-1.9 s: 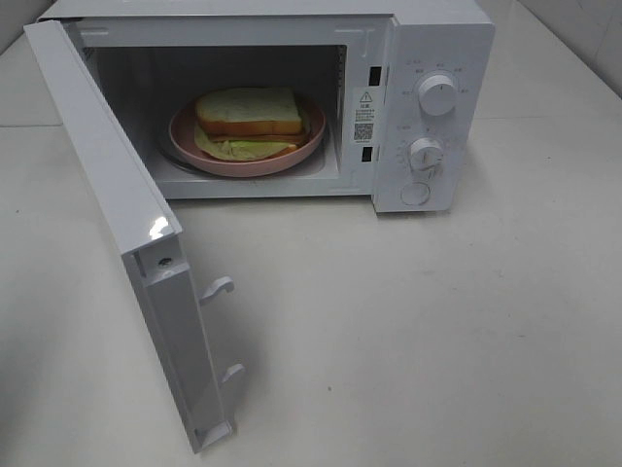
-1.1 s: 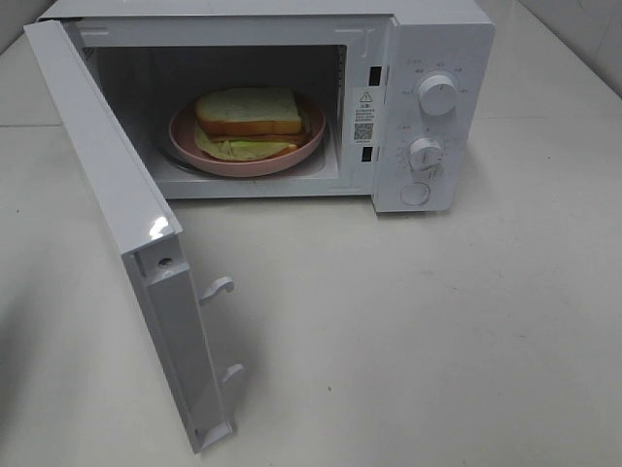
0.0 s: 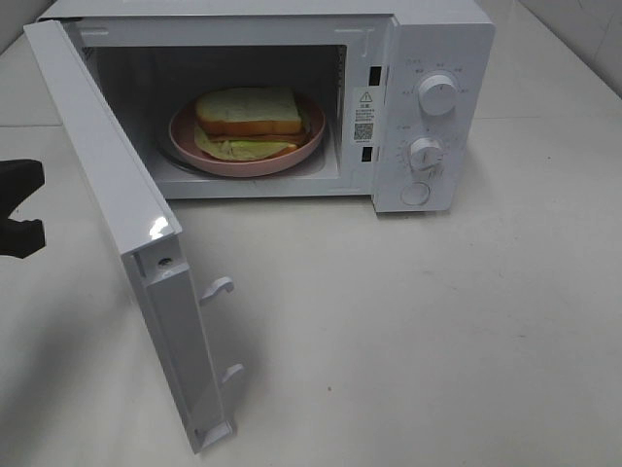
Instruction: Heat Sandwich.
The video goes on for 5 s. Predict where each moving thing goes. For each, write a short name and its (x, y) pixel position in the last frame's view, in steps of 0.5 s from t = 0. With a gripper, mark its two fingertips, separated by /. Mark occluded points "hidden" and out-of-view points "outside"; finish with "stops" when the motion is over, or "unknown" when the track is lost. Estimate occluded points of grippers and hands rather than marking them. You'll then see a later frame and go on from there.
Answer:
white microwave door: (126, 220) (163, 189) (200, 158) (222, 134) (224, 126) (223, 123) stops
left gripper: (38, 167)/(43, 176) (103, 144)/(109, 151) (168, 120)/(175, 127) (228, 101)/(236, 106) (269, 87)/(277, 92) (296, 79)/(303, 84) (315, 78)/(323, 83) (314, 76)/(322, 80) (314, 73)/(322, 77) (316, 106)/(324, 110) (324, 142)/(341, 148)

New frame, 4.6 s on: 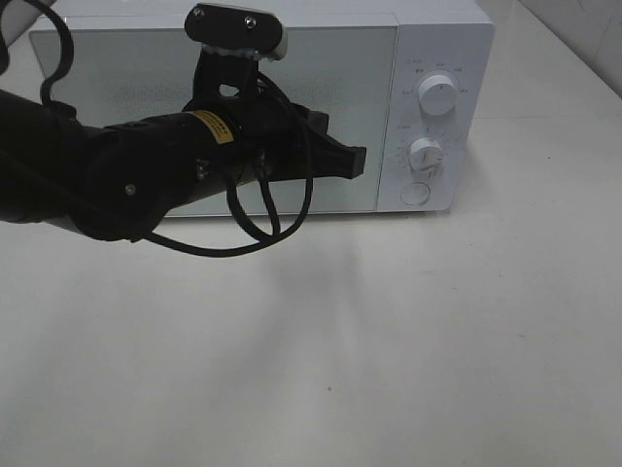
left gripper: (318, 117)/(327, 121) (326, 148)/(345, 155) (236, 163)/(257, 172) (17, 96)/(41, 100) outside outside outside outside outside outside outside

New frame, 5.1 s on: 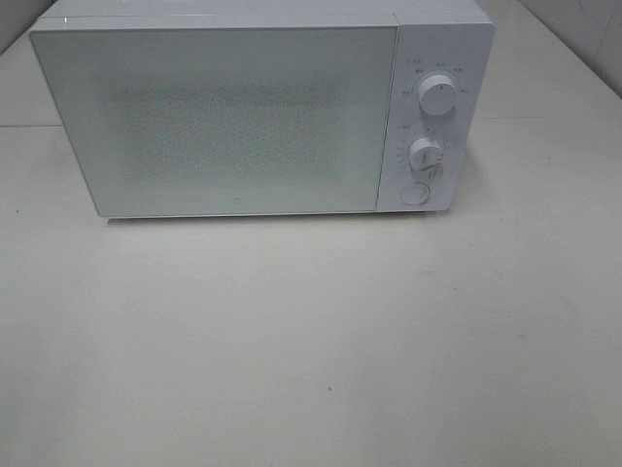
right gripper: outside outside outside outside outside outside outside outside (449, 143)/(515, 150) (427, 157)/(495, 161) (413, 169)/(482, 172)

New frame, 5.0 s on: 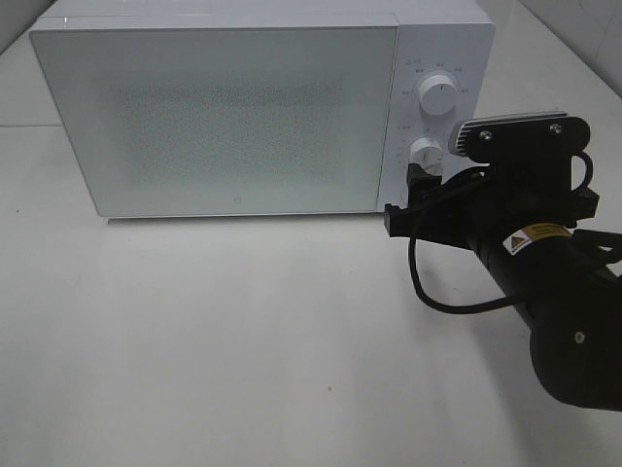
right gripper: (413, 169)/(482, 172) (410, 157)/(474, 160) (398, 150)/(458, 153) (387, 150)/(446, 152) (396, 158)/(447, 159) (409, 155)/(439, 156) (409, 155)/(439, 156) (413, 149)/(437, 161) (417, 143)/(434, 166) (424, 141)/(428, 168) (428, 139)/(423, 170)

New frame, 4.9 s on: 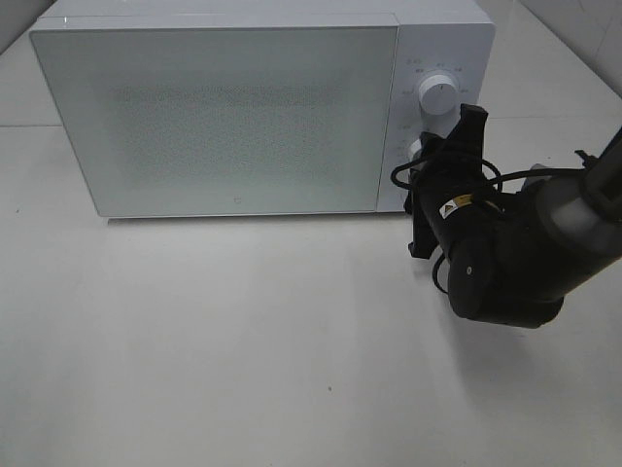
right gripper: (429, 139)/(423, 169) (428, 136)/(423, 172) (426, 135)/(421, 179) (424, 138)/(418, 197) (428, 138)/(435, 187) (402, 170)/(448, 137) (413, 188)/(461, 162) (424, 207)/(474, 188) outside outside outside

